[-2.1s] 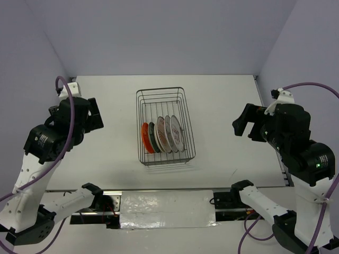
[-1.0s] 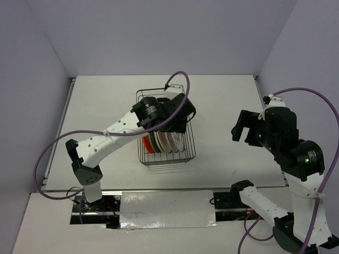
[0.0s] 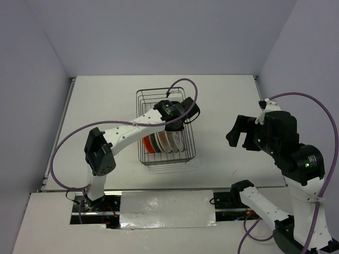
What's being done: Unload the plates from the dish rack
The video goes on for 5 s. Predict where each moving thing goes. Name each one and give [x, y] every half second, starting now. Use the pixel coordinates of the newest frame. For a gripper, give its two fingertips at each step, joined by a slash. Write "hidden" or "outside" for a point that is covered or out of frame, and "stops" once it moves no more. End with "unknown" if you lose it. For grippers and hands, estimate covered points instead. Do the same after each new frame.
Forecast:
white plate with red characters: [177, 133] [180, 124] [183, 112] [187, 102] [191, 107] [204, 109] [223, 110] [226, 114] [224, 118] stops
white plate with green rim: [171, 134] [173, 134] [176, 133] stops
robot's left gripper: [170, 127]/[175, 127] [172, 122]/[172, 122] [171, 106]/[171, 106] [169, 102]/[170, 102] [173, 106]/[173, 106] [170, 104]/[180, 100] [148, 101]/[167, 97] [156, 108]/[177, 111] [159, 116]/[176, 119] [166, 122]/[176, 123] [171, 126]/[172, 126]
robot's right gripper: [227, 135]/[248, 137] [226, 134]/[247, 137] [219, 129]/[238, 132] [205, 110]/[216, 112] [212, 103]/[224, 106] [213, 103]/[213, 103] [242, 112]/[242, 112] [233, 116]/[237, 123] [231, 114]/[245, 126] [228, 130]/[243, 141] [230, 127]/[245, 138]

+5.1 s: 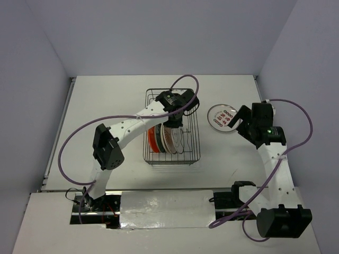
white plate with green rim: [177, 135] [180, 122] [182, 107] [193, 107] [213, 105] [225, 114] [222, 115] stops
robot's left gripper: [171, 127]/[171, 127] [171, 113]/[172, 113] [165, 104]/[165, 104] [172, 106]/[173, 105] [158, 105]/[176, 100] [148, 105]/[167, 105] [149, 108]/[169, 110] [156, 112]/[175, 116] [163, 121]/[175, 123] [167, 127]/[173, 127] [169, 127]/[171, 127]
robot's right gripper: [231, 125]/[246, 136] [219, 122]/[233, 131] [204, 115]/[209, 118] [205, 113]/[206, 113] [233, 112]/[233, 112] [235, 123]/[235, 123] [230, 118]/[237, 127] [231, 118]/[244, 127] [232, 116]/[246, 127] [232, 122]/[247, 132] [231, 122]/[247, 132]

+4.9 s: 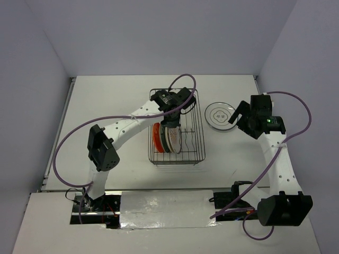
white plate with orange sunburst: [174, 135] [175, 133] [173, 121] [191, 104] [204, 101] [233, 104] [229, 112] [224, 115] stops
robot's left gripper: [169, 127]/[171, 127] [171, 127]/[172, 127] [165, 112]/[166, 112] [171, 100]/[172, 100] [170, 104]/[179, 100] [140, 106]/[159, 103] [132, 115]/[151, 115] [135, 117]/[154, 118] [145, 124]/[165, 126] [146, 130]/[159, 130] [152, 133]/[158, 133]
robot's right gripper: [231, 122]/[247, 132] [230, 122]/[246, 132] [213, 119]/[226, 126] [205, 114]/[212, 116] [213, 111]/[213, 111] [241, 113]/[241, 113] [234, 121]/[235, 122] [225, 118]/[235, 126] [225, 122]/[237, 129] [218, 117]/[231, 123] [218, 122]/[231, 128]

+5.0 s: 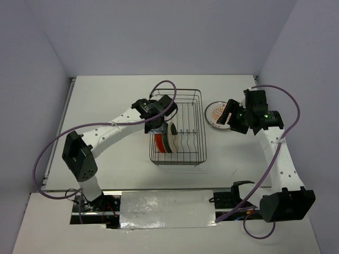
small orange plate: [159, 137] [158, 136] [153, 119] [134, 103] [124, 112] [128, 117] stops
small teal patterned plate: [166, 137] [166, 137] [167, 137] [166, 137] [166, 137] [166, 137] [166, 137] [166, 137] [164, 138] [160, 117] [122, 106]
robot's left gripper: [152, 132]/[158, 133] [152, 134]/[154, 134] [146, 115]/[147, 115] [121, 105]/[122, 105] [116, 119]/[118, 116] [112, 108]/[127, 99] [148, 122]/[162, 122] [152, 131]/[162, 131] [158, 135]/[161, 135] [151, 116]/[152, 116] [109, 108]/[110, 107]
robot's right gripper: [218, 122]/[231, 128] [219, 122]/[232, 128] [219, 121]/[233, 127] [212, 117]/[224, 122] [210, 122]/[221, 125] [213, 124]/[224, 128] [215, 126]/[228, 130] [216, 129]/[230, 133] stops

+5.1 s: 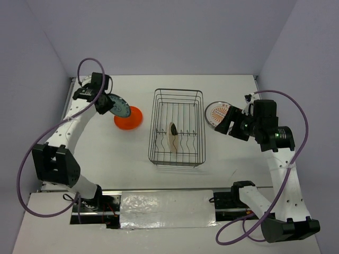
small teal patterned plate: [118, 105] [127, 113] [130, 115] stops
cream plate with black patch: [173, 138] [173, 138] [173, 138] [173, 138] [173, 138] [159, 122] [139, 103] [120, 108] [129, 115] stops
robot's left gripper: [108, 109]/[109, 109] [114, 115]/[119, 110] [115, 115]/[131, 107] [156, 121]/[169, 122] [162, 135]/[171, 136] [165, 134]/[166, 134] [130, 103]/[131, 102] [115, 115]/[116, 114] [116, 127]/[127, 116] [105, 126]/[121, 120] [82, 139]/[101, 132]
robot's right gripper: [216, 128]/[229, 133] [216, 128]/[229, 133] [214, 125]/[227, 130] [219, 124]/[233, 129] [221, 127]/[235, 131] [220, 128]/[234, 132] [220, 128]/[233, 132] [216, 128]/[230, 132] [217, 127]/[230, 132] [224, 124]/[240, 128] [244, 132]/[268, 135]

